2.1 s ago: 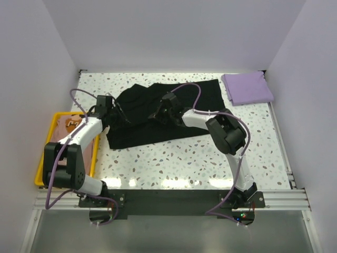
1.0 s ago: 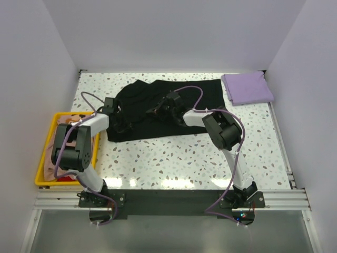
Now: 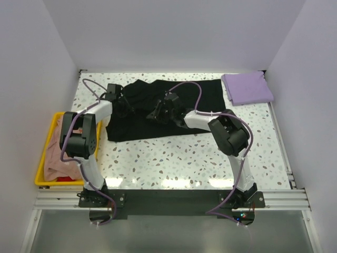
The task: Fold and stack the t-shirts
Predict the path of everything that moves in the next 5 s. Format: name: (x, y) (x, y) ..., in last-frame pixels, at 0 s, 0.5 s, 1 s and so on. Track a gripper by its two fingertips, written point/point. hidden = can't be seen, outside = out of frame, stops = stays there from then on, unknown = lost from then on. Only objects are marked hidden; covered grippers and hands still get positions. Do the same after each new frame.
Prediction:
robot's left gripper: (132, 114)/(134, 113) (130, 106)/(137, 101) (127, 112)/(129, 111) (132, 116)/(133, 116) (132, 102)/(135, 101) (123, 110)/(127, 106) (118, 133)/(122, 130) (118, 136)/(120, 133) (118, 136)/(120, 134) (117, 136)/(120, 133) (120, 133)/(123, 131)
robot's right gripper: (147, 117)/(151, 120) (158, 116)/(163, 118) (163, 118)/(168, 118) (166, 123)/(171, 124) (170, 126)/(175, 126) (158, 112)/(163, 112) (150, 113)/(155, 112) (150, 111)/(153, 110) (158, 112)/(158, 112) (159, 110)/(168, 110) (204, 113)/(214, 116)

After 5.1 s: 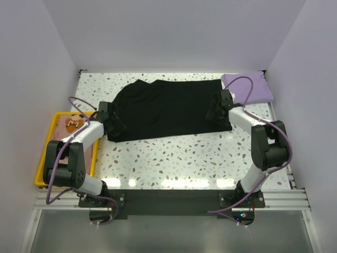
black t-shirt: (168, 110) (168, 110) (169, 116) (170, 128) (171, 133) stops
robot's left gripper: (121, 132)/(125, 129) (123, 131)/(126, 128) (121, 136)/(124, 133) (118, 151)/(122, 147) (118, 104)/(126, 99) (131, 91)/(140, 89) (143, 95)/(150, 95) (144, 96)/(144, 96) (142, 86)/(142, 86) (140, 87)/(140, 87) (131, 84)/(142, 84)
robot's right gripper: (209, 119)/(219, 122) (211, 121)/(221, 125) (213, 127)/(222, 132) (219, 155)/(227, 161) (216, 125)/(225, 130) (209, 119)/(219, 123) (207, 118)/(217, 121) (207, 119)/(217, 122) (208, 119)/(217, 122) (208, 120)/(217, 124) (208, 122)/(218, 125)

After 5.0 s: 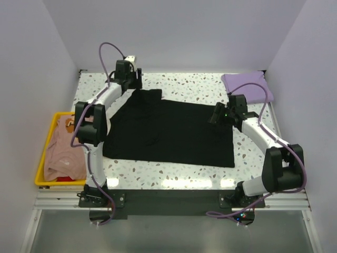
robot's left gripper: (131, 84)/(142, 84) (141, 85)/(150, 86) (146, 90)/(151, 90) (152, 86)/(152, 86) (146, 82)/(149, 82) (145, 82)/(148, 82) (138, 84)/(145, 84) (135, 88)/(142, 86) (139, 88)/(142, 86) (141, 87)/(141, 87) (138, 88)/(138, 88)
robot's right gripper: (208, 122)/(218, 125) (206, 118)/(215, 122) (201, 113)/(210, 117) (205, 106)/(214, 110) (226, 107)/(235, 112) (229, 107)/(235, 111) (230, 108)/(232, 109) (231, 108)/(231, 109) (230, 108)/(230, 108) (230, 109)/(230, 109) (233, 108)/(233, 108)

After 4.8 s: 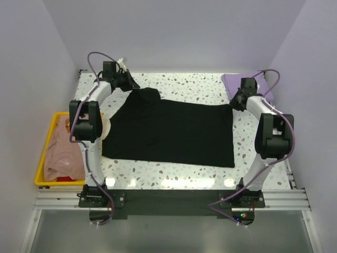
black t-shirt: (170, 131) (170, 131) (170, 135) (168, 140) stops
robot's left gripper: (140, 87)/(140, 87) (134, 93)/(134, 93) (130, 108)/(130, 108) (126, 116)/(126, 116) (124, 123)/(125, 122) (120, 124)/(125, 121) (126, 121)/(134, 117) (115, 132)/(126, 125) (117, 125)/(125, 119) (118, 118)/(124, 114) (120, 111)/(120, 111)
robot's right gripper: (232, 106)/(232, 106) (235, 111)/(235, 111) (236, 123)/(236, 123) (235, 131)/(235, 131) (235, 133)/(237, 135) (231, 131)/(236, 135) (215, 133)/(221, 136) (182, 125)/(188, 126) (162, 119)/(167, 118) (149, 123)/(155, 122) (149, 122)/(150, 122)

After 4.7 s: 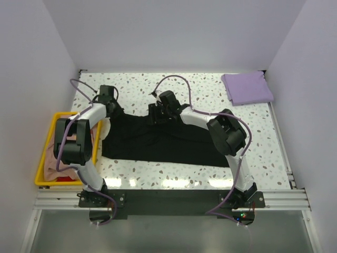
robot's left gripper: (120, 114)/(122, 113) (119, 108)/(119, 108) (120, 105)/(121, 105) (115, 106)/(121, 102) (121, 119)/(125, 117) (122, 121)/(127, 118) (124, 120)/(126, 119) (125, 117)/(125, 117) (124, 116)/(124, 116) (121, 119)/(128, 115) (124, 119)/(130, 115)
robot's right gripper: (147, 123)/(153, 122) (150, 125)/(150, 125) (150, 129)/(151, 129) (148, 130)/(154, 129) (151, 124)/(158, 125) (150, 119)/(156, 120) (151, 121)/(155, 122) (151, 122)/(152, 122) (151, 124)/(151, 124) (147, 137)/(148, 137) (151, 144)/(153, 143)

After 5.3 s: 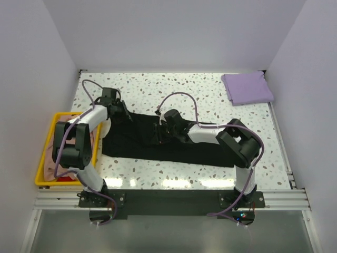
robot's left gripper: (129, 121)/(132, 120) (128, 129)/(129, 128) (122, 120)/(124, 119) (121, 119)/(124, 118) (122, 119)/(124, 118) (122, 119)/(125, 118) (122, 120)/(125, 119) (129, 135)/(130, 135) (132, 136)/(139, 133) (150, 133)/(158, 133) (151, 134)/(156, 135)
robot's right gripper: (151, 142)/(154, 141) (148, 134)/(153, 133) (140, 131)/(144, 130) (135, 134)/(138, 134) (132, 146)/(135, 145) (129, 149)/(133, 147) (125, 154)/(129, 151) (166, 120)/(171, 120) (191, 133)/(198, 133) (215, 131)/(222, 133) (228, 135)/(235, 139)

